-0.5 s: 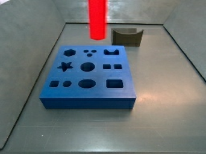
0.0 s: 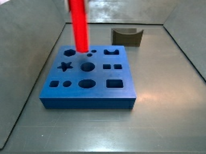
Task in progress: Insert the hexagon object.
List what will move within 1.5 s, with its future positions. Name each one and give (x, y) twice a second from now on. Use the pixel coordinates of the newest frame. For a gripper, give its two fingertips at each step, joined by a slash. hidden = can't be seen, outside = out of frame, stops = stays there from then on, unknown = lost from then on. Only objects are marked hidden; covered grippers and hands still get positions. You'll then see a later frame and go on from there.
red hexagonal peg: (79, 22) (65, 30) (63, 30) (64, 38)
robot gripper: (68, 12)/(87, 13) (54, 20)/(70, 21) (52, 20)/(69, 21) (55, 31)/(70, 31)

